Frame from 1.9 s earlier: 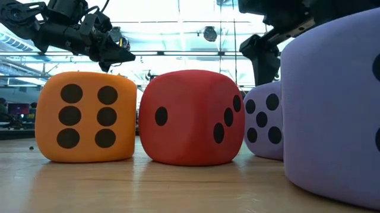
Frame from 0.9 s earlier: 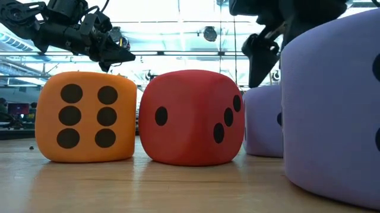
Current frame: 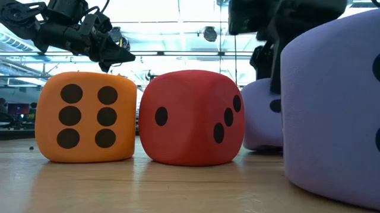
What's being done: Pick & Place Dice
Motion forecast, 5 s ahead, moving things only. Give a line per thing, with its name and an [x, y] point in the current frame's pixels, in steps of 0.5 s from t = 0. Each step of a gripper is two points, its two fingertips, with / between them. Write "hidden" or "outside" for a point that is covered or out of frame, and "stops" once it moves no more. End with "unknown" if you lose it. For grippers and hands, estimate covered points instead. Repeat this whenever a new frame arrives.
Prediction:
purple foam die: [276, 114] [276, 112] [274, 115] [271, 118] [270, 121] [271, 121] [272, 121] [258, 95] [231, 50] [224, 84] hidden
robot's right gripper: [280, 95]/[264, 105] [300, 116]/[269, 118] [284, 83]/[256, 80] [278, 69]/[254, 68] [274, 56]/[248, 74] [275, 80]/[257, 95] [276, 105]/[257, 113] [267, 93]/[253, 103] [234, 45]/[234, 54] [225, 83]/[226, 84] [220, 105]/[218, 102]

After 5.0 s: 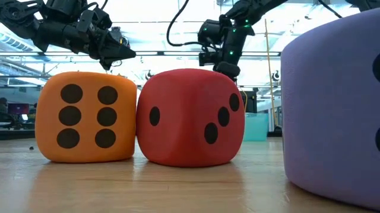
robot's right gripper: [220, 105]/[218, 102] [221, 90]/[220, 88] [217, 114]/[216, 111] [216, 121]/[213, 116] [212, 116]/[209, 112] [214, 91]/[213, 84] outside outside [274, 32]/[274, 32] outside/[287, 5] outside

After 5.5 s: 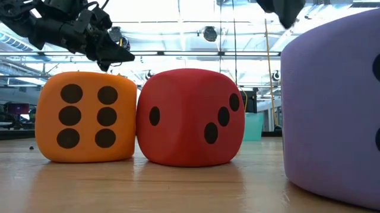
purple foam die: [362, 110] [354, 105] [346, 100] [326, 105] [303, 113] [274, 115] [281, 118] [297, 123] stops
robot's left gripper: [136, 58]/[135, 57] [135, 56]/[135, 55] [135, 56]/[135, 55] [134, 51]/[133, 50] [132, 48]/[132, 47] [133, 48]/[132, 47] [132, 49]/[132, 48] [132, 49]/[132, 48] [133, 49]/[132, 49] [131, 53]/[131, 52] [132, 53]/[132, 52]
robot's right gripper: outside/[287, 11] outside/[280, 47] outside/[269, 92] [365, 105]/[282, 124] [309, 111]/[276, 116] [263, 56]/[248, 72] [257, 58]/[264, 59] [277, 88]/[287, 86] [300, 78]/[275, 82] [304, 80]/[278, 92] [306, 87]/[277, 95]

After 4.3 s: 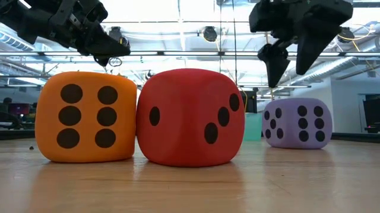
purple foam die: [297, 123] [297, 123] [297, 123] [296, 123] [284, 102] [261, 35] [272, 1] [289, 4] [291, 7] [292, 10] [284, 8]
robot's right gripper: [299, 73]/[273, 86] [303, 88]/[276, 95] [309, 97]/[280, 103] [306, 109]/[277, 112] [292, 95]/[274, 102] outside/[254, 15] outside outside/[295, 7] outside/[296, 17] outside/[295, 18] [306, 1]/[291, 21]

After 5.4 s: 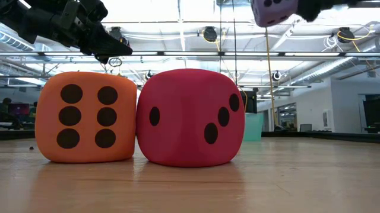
purple foam die: [274, 5] [258, 15] [247, 63] [244, 95] [242, 102] [239, 103] [235, 103] [240, 113] [241, 118] hidden hidden
teal plastic bin: [234, 127] [234, 127] [234, 127] [234, 127] [233, 127] [229, 127] [225, 127] [229, 127] stops
robot's right gripper: outside/[281, 2] [261, 2]/[266, 6] [250, 63]/[249, 65] [243, 93]/[239, 92] [235, 94]/[231, 93] [228, 89]/[224, 88] [232, 92]/[228, 91] [239, 107]/[234, 106] [241, 121]/[236, 119] [240, 122]/[234, 117] [237, 112]/[231, 107]

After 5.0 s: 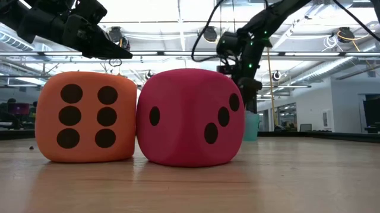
robot's right gripper: [236, 111]/[231, 106] [222, 59]/[224, 60] [233, 98]/[233, 98] [232, 117]/[232, 117] [235, 101]/[235, 101] [250, 3]/[250, 3] [275, 14]/[275, 14] [275, 35]/[275, 35] [281, 23]/[281, 23] [283, 43]/[283, 43] [282, 45]/[282, 45]

